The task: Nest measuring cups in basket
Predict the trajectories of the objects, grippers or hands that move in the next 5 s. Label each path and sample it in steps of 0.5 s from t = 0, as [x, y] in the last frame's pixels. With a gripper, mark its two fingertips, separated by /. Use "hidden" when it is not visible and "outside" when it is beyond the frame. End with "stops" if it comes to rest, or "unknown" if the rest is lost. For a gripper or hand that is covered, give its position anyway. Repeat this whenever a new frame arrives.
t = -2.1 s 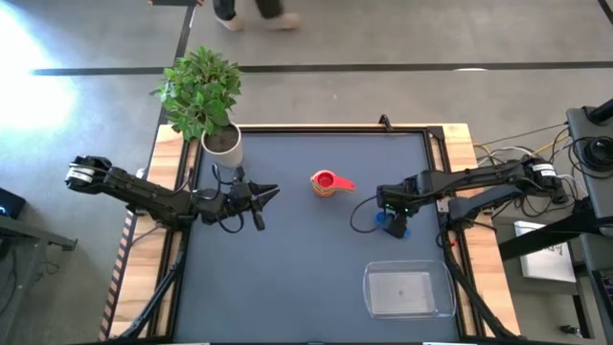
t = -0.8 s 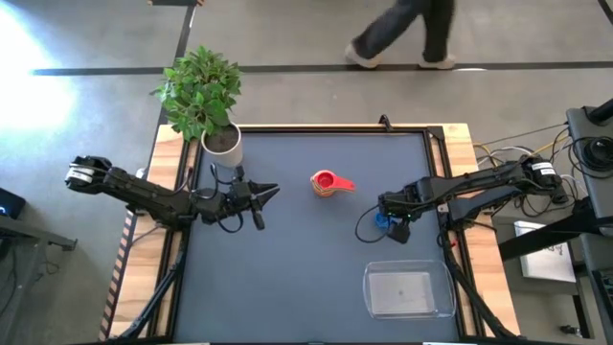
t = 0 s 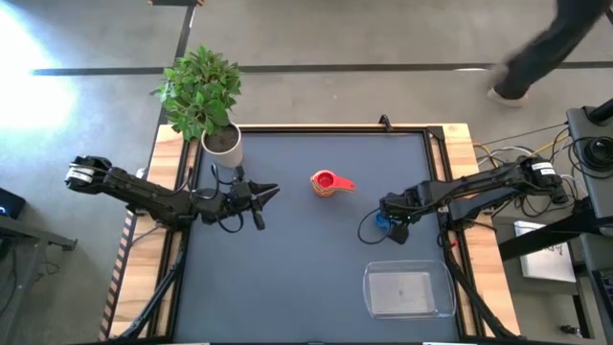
blue measuring cup: [389, 223] [388, 223] [391, 218] [392, 215] [369, 208] [342, 188] [335, 182] [332, 180] stops
robot's right gripper: [392, 230]/[399, 215] [389, 232]/[395, 217] [389, 232]/[395, 217] [389, 232]/[392, 222] [372, 221]/[374, 213] [349, 197]/[350, 189] [342, 188]/[342, 180] [341, 189]/[340, 180] [343, 193]/[343, 178] [337, 193]/[339, 173] [338, 198]/[338, 179]

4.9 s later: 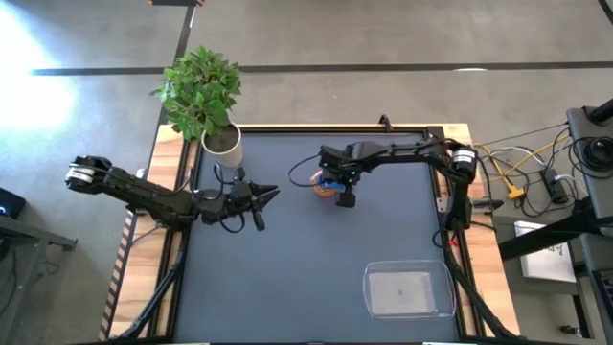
blue measuring cup: [329, 182] [329, 182] [327, 180] [342, 189] [368, 205] [388, 231] [403, 264] [400, 276] [402, 287] [408, 291] [407, 294]
stack of red, yellow and coral measuring cups: [329, 183] [329, 183] [327, 184] [340, 194] [362, 212] [381, 238] [397, 270] [396, 281] [394, 288] stops
robot's left gripper: [278, 187]/[279, 190] [278, 188]/[279, 190] [278, 188]/[279, 190] [278, 188]/[279, 191] [279, 190]/[280, 192] [280, 193]/[281, 195] [289, 193]/[290, 195] [304, 197]/[305, 199] [307, 201]/[308, 203] [308, 205]/[308, 207] [279, 196]/[279, 199]
robot's right gripper: [337, 197]/[338, 178] [335, 194]/[336, 182] [337, 189]/[337, 183] [347, 189]/[348, 182] [377, 208]/[377, 201] [402, 247]/[400, 240] [424, 279]/[421, 271] [420, 288]/[418, 279] [418, 304]/[415, 289] [424, 305]/[416, 286] [413, 245]/[410, 233]

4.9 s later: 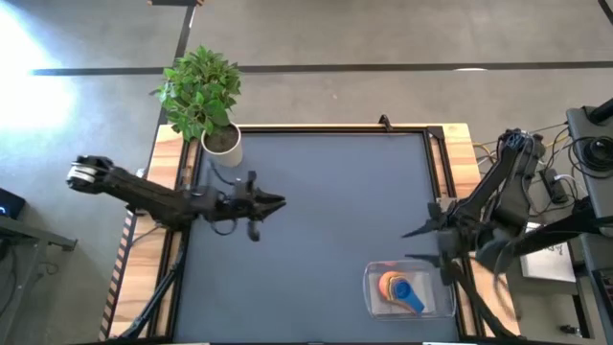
robot's left gripper: [289, 200]/[290, 203] [251, 193]/[251, 196] [239, 189]/[239, 190] [233, 194]/[233, 194] [241, 204]/[241, 204] stops
robot's right gripper: [411, 253]/[408, 237] [401, 216]/[401, 216] [407, 201]/[407, 201] [405, 202]/[405, 202] [395, 213]/[395, 213] [394, 206]/[394, 206] stops

